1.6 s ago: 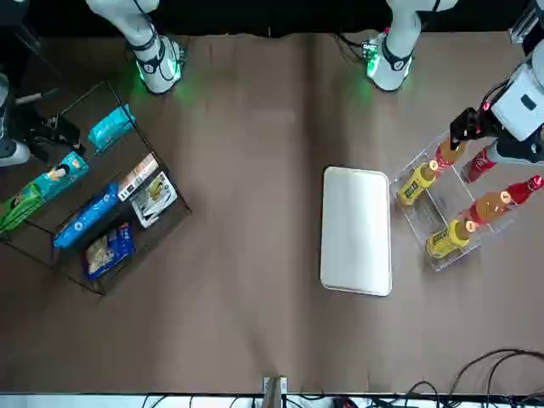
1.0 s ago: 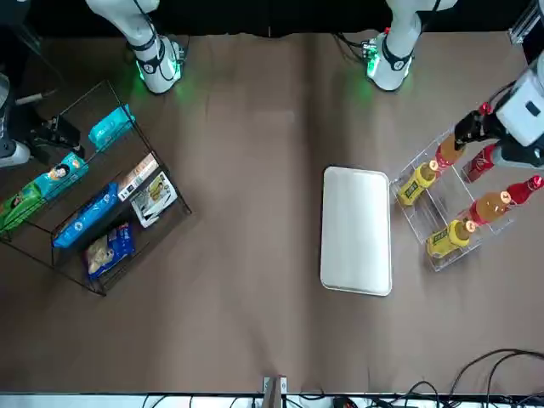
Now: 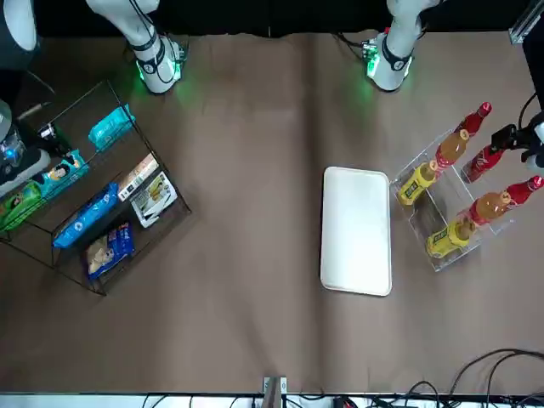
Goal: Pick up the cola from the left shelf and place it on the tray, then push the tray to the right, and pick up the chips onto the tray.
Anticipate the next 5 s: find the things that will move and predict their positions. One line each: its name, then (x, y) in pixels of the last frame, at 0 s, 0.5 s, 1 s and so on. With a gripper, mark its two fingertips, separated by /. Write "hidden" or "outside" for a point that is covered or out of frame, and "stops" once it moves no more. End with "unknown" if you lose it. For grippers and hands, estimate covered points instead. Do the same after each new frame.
red cola bottle: (484, 161) (484, 161) (484, 162) (486, 163) (503, 166) (466, 187) (402, 208) (383, 214) (371, 218) (360, 222) (360, 222)
teal chips bag: (61, 174) (63, 173) (65, 171) (69, 166) (69, 163) (63, 158) (58, 149) (69, 149) (84, 150) (98, 151) (110, 151)
left gripper: (70, 161)/(60, 150) (69, 165)/(59, 153) (68, 167)/(57, 157) (65, 165)/(59, 159) (64, 164)/(59, 158) (56, 159)/(52, 153) (50, 152)/(47, 146) (63, 150)/(60, 144) (79, 150)/(76, 144) (94, 150)/(92, 144) (107, 150)/(105, 143)
right gripper: (496, 152)/(493, 139) (501, 149)/(496, 137) (507, 145)/(499, 136) (509, 145)/(502, 138) (526, 146)/(519, 140) (482, 170)/(475, 163) (406, 204)/(402, 195) (392, 214)/(388, 205) (387, 220)/(384, 212) (382, 226)/(381, 218) (378, 229)/(377, 221)

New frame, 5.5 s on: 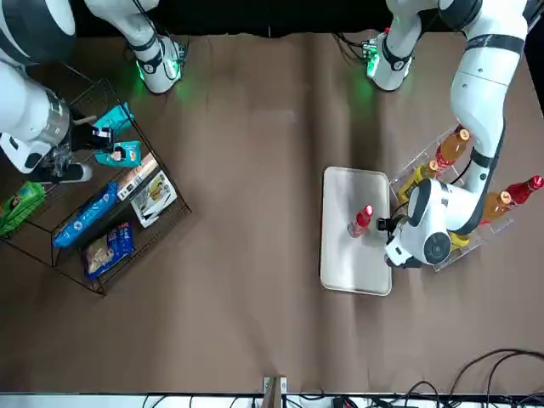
red cola bottle: (360, 222) (355, 225) (347, 226) (320, 217) (293, 209) (272, 202) stops
white rectangular tray: (356, 231) (352, 233) (344, 234) (318, 227) (293, 219) (272, 212) stops
teal chips bag: (118, 154) (128, 158) (141, 164) (171, 182) (201, 199) (227, 213) (241, 213) (248, 212) stops
left gripper: (116, 151)/(114, 145) (125, 155)/(123, 148) (137, 161)/(136, 154) (167, 181)/(167, 174) (197, 201)/(197, 194) (224, 218)/(225, 210) (238, 218)/(239, 210) (244, 226)/(239, 203) (233, 236)/(230, 212) (197, 223)/(194, 201) (153, 202)/(149, 181)
right gripper: (378, 228)/(377, 221) (374, 228)/(373, 221) (368, 228)/(367, 221) (350, 228)/(349, 221) (331, 228)/(330, 222) (329, 221)/(328, 213) (393, 180)/(390, 170) (420, 159)/(416, 147) (431, 158)/(427, 146) (439, 156)/(437, 144) (448, 151)/(446, 139)

